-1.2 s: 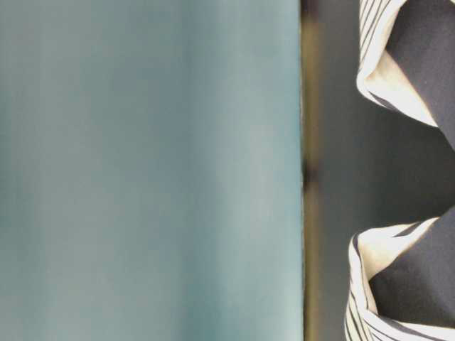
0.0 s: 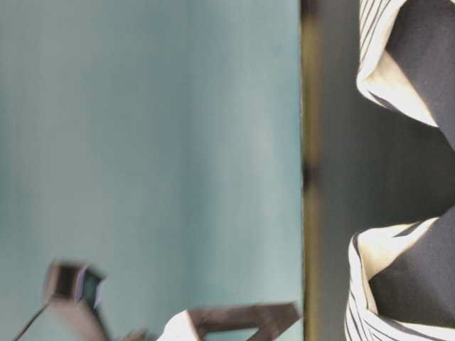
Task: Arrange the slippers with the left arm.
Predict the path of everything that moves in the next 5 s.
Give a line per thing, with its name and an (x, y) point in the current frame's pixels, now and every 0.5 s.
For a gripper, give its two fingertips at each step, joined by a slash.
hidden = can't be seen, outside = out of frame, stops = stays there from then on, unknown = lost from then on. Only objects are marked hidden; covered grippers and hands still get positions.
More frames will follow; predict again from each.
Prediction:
striped slipper with navy insole: (409, 286) (409, 286) (409, 283) (371, 285) (329, 276) (361, 248) (405, 247) (405, 244) stops
striped slipper with navy insole: (414, 55) (414, 55) (414, 55) (414, 55) (414, 55) (414, 55) (414, 55) (414, 55) (414, 55) (414, 55) (370, 69)
black robot gripper: (300, 311)/(296, 308) (347, 288)/(341, 284) (374, 282)/(368, 278) (340, 289)/(336, 285) (301, 262)/(297, 259) (328, 232)/(323, 230) (368, 234)/(363, 232) (403, 253)/(360, 230) (305, 105)/(264, 85) (405, 29)/(343, 8) (360, 47)/(322, 32)

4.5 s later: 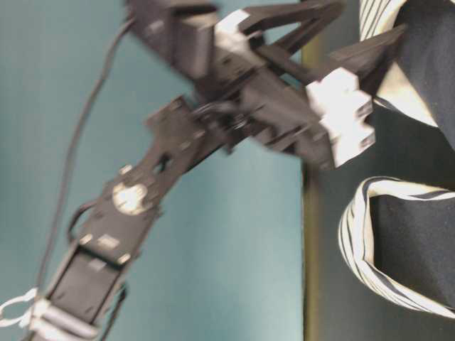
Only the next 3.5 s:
striped slipper with navy insole: (414, 55) (369, 69) (324, 82) (317, 101) (321, 121) (347, 113) (393, 84) (405, 80)
black robot gripper: (407, 28)/(345, 6) (359, 47)/(321, 32) (310, 67)/(298, 59) (303, 88)/(297, 83) (307, 110)/(302, 106) (333, 108)/(327, 104) (355, 103)/(349, 101) (372, 112)/(363, 109)

